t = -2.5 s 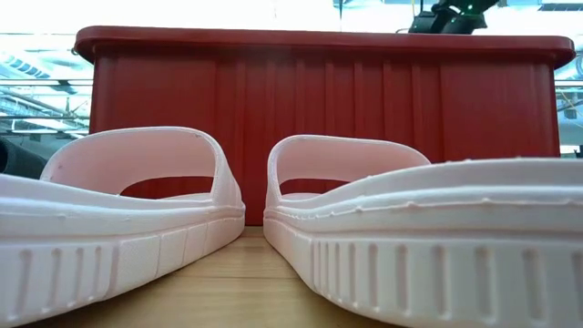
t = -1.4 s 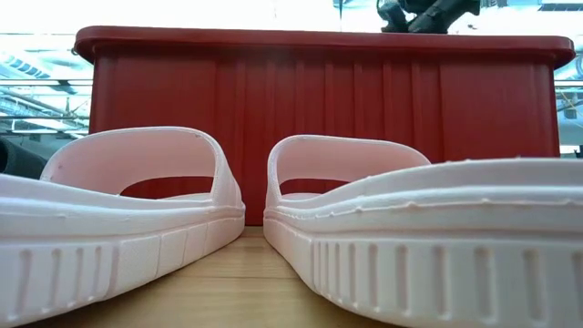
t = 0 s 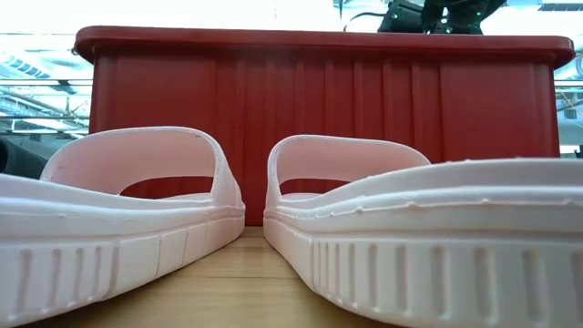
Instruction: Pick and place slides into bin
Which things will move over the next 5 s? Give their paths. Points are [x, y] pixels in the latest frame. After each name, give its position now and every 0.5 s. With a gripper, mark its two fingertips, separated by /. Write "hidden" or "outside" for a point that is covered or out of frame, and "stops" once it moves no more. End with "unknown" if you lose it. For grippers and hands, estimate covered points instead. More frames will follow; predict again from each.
right gripper: [392, 117]/[424, 122] [386, 129]/[418, 135] [384, 148]/[414, 153] [384, 159]/[409, 163] [384, 156]/[406, 159] [392, 130]/[413, 134] [408, 110]/[428, 114] [429, 107]/[449, 110] [444, 110]/[464, 113] [439, 118]/[461, 122] [439, 122]/[463, 126]

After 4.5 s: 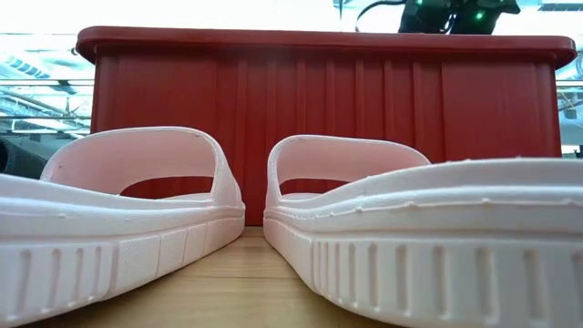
red plastic bin: [326, 128] [326, 128] [338, 128] [347, 128] stops
right gripper: [439, 118]/[461, 122] [439, 122]/[463, 126] [442, 109]/[468, 113] [429, 89]/[457, 93] [365, 51]/[395, 59] outside outside outside outside outside outside

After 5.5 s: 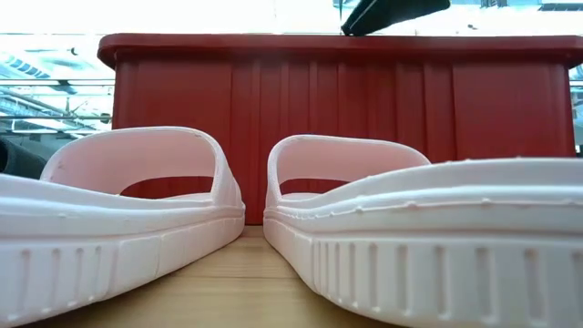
pink slide sandal: [426, 233] [426, 233] [426, 233] [427, 233] [424, 226] [415, 194] [410, 137] [405, 79] [362, 35] [334, 12] [350, 13]
right gripper: [343, 30]/[351, 35] [362, 4]/[383, 4] [375, 62]/[404, 70] [372, 112]/[401, 131] [352, 143]/[369, 173] [344, 158]/[356, 190] outside outside outside outside [357, 7]/[363, 13]

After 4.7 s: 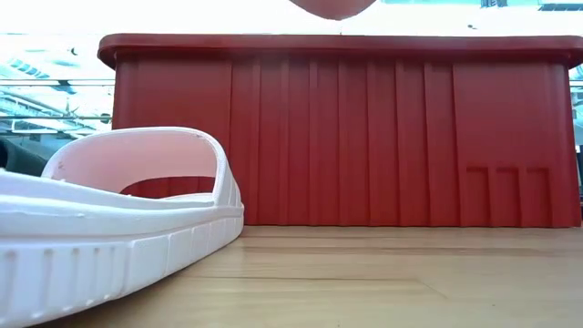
pink slide sandal: [333, 7] [362, 17] [369, 27] hidden hidden hidden hidden hidden hidden hidden hidden
right gripper: outside [357, 7]/[363, 13] [360, 60]/[366, 64] [367, 101]/[372, 104] [370, 137]/[376, 141] [373, 161]/[378, 165] [378, 179]/[383, 183] [379, 182]/[384, 186] [375, 182]/[389, 186] [369, 181]/[394, 186] [373, 168]/[402, 173]

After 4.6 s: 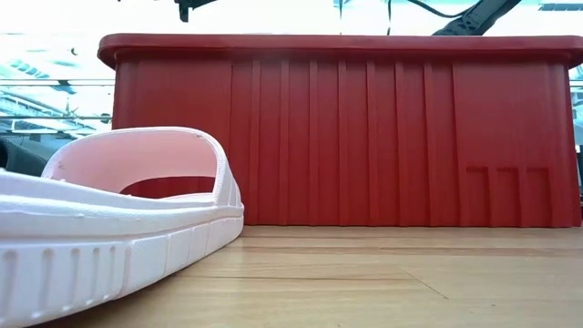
right gripper: [368, 180]/[395, 186] [375, 163]/[404, 169] [382, 133]/[411, 139] [375, 95]/[404, 101] [370, 78]/[399, 84] [364, 71]/[392, 77] stops

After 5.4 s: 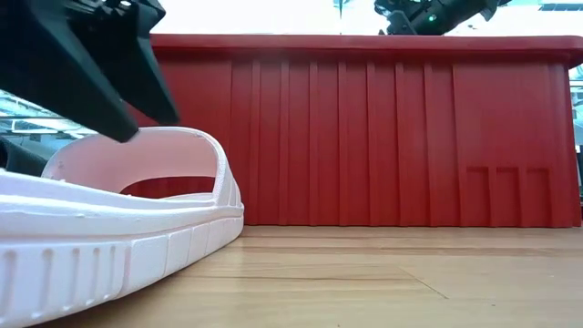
pink slide sandal: [114, 223] [116, 222] [123, 215] [129, 212] [129, 136] [178, 59] [211, 25] [225, 17] [242, 5] hidden hidden
left gripper: [129, 138]/[173, 122] [154, 152]/[188, 132] [175, 148]/[190, 137] [188, 149]/[198, 142] [195, 97]/[200, 90] outside outside outside outside outside outside
right gripper: [364, 71]/[392, 77] [368, 83]/[395, 88] [367, 80]/[394, 85] [366, 78]/[394, 84] [366, 78]/[394, 84] [360, 68]/[385, 73] [343, 37]/[369, 44] [344, 2]/[375, 7] outside outside outside

